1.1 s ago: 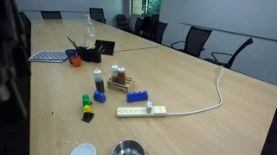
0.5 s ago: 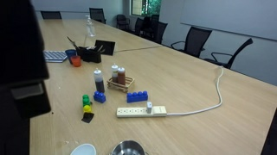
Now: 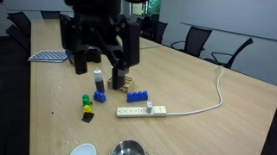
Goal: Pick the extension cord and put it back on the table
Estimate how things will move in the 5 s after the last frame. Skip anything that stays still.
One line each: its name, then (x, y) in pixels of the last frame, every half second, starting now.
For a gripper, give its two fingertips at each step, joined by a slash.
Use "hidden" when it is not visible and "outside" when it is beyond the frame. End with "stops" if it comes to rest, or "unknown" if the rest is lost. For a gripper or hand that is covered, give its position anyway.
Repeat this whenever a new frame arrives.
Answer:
gripper: (116, 88)/(82, 75) (131, 84)/(97, 73) (143, 80)/(112, 73) (154, 76)/(129, 71) (154, 77)/(130, 71) (154, 86)/(131, 81) (154, 96)/(134, 93) (154, 97)/(134, 94) (154, 102)/(135, 101) (158, 102)/(141, 101) (161, 105)/(144, 104)

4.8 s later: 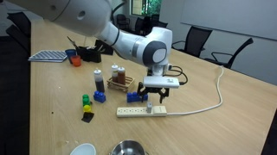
white power strip: (142, 112) (142, 112) (142, 112) (144, 113) (142, 108) (138, 103) (138, 104) (139, 106) (139, 108) stops
gripper: (160, 103)/(143, 103) (161, 107)/(145, 106) (159, 110)/(147, 109) (155, 111)/(151, 110) (155, 108)/(151, 108) (150, 101)/(146, 101) (144, 94)/(141, 95) (148, 96)/(144, 97) (148, 100)/(145, 102) (149, 101)/(143, 104) (150, 100)/(142, 104)

